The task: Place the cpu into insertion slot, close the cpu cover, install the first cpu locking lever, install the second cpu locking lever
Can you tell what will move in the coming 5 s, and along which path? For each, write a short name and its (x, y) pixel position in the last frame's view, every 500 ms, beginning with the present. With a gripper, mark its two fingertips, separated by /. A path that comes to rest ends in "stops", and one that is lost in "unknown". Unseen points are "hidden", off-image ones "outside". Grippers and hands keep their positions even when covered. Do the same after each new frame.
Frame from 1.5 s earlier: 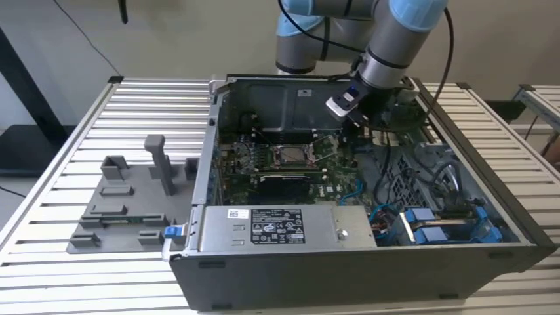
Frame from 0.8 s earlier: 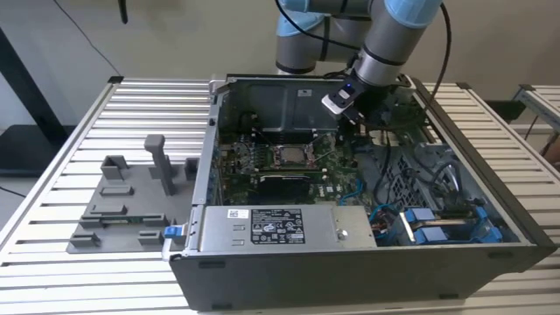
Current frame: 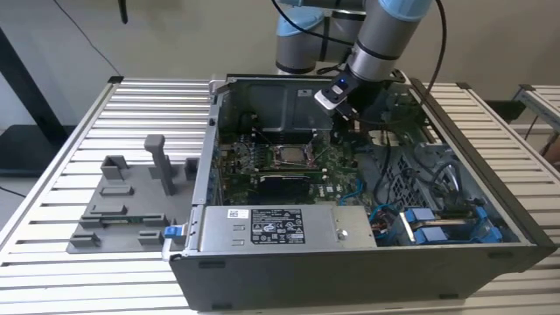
metal CPU socket cover: (320, 146) (318, 146) (315, 146) (313, 145) (311, 145) (305, 148) (294, 155) stops
gripper: (332, 142)/(332, 142) (329, 140)/(329, 140) (325, 139)/(325, 138) (321, 138)/(321, 138) (318, 138)/(318, 138) (316, 137)/(316, 137) (314, 136)/(314, 136) (312, 134)/(312, 134) (311, 131)/(310, 131) (308, 130)/(308, 130) (303, 130)/(303, 130)

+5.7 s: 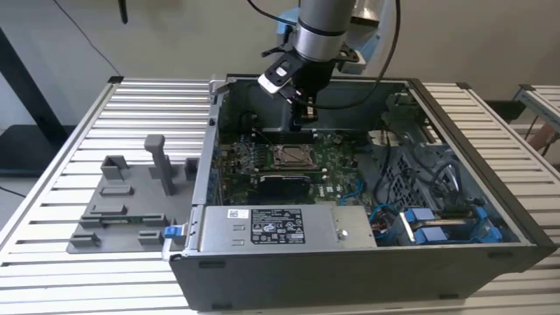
gripper: (294, 130)/(293, 130) (288, 130)/(288, 130) (282, 130)/(282, 130) (277, 130)/(277, 129) (271, 129)/(271, 129) (264, 128)/(264, 127) (259, 127)/(259, 127) (256, 126)/(256, 125) (253, 124)/(253, 123) (250, 124)/(250, 123) (248, 125)/(248, 124)

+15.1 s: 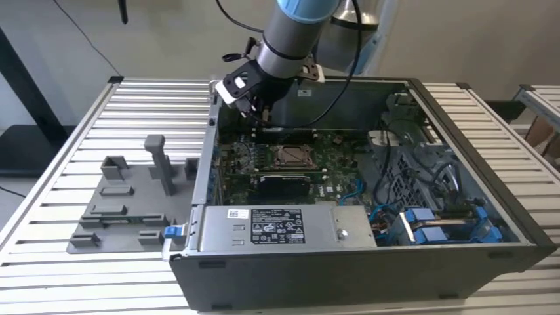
wire CPU locking lever: (270, 133) (274, 134) (277, 135) (281, 136) stops
gripper: (250, 125)/(250, 125) (251, 123)/(251, 123) (253, 122)/(253, 122) (260, 124)/(260, 123) (266, 124)/(266, 124) (266, 124)/(266, 124) (265, 125)/(265, 125) (270, 126)/(270, 125) stops

